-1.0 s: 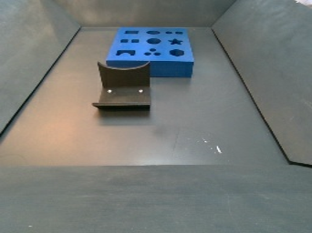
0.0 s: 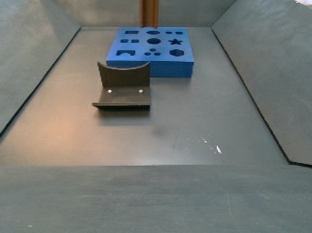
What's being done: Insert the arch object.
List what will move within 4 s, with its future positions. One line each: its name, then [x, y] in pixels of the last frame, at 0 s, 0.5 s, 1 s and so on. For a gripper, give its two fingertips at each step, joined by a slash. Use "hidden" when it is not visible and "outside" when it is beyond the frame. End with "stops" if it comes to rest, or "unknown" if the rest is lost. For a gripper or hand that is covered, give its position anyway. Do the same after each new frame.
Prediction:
brown arch peg: [149, 13] [143, 18] [133, 21] [122, 25] [117, 26] [124, 26] [126, 28] [127, 31] [128, 33]
robot gripper: outside outside outside [106, 4]/[130, 5] [104, 7]/[128, 8] [111, 13]/[135, 13] [114, 19]/[138, 19] [115, 24]/[138, 24] [117, 30]/[139, 29]

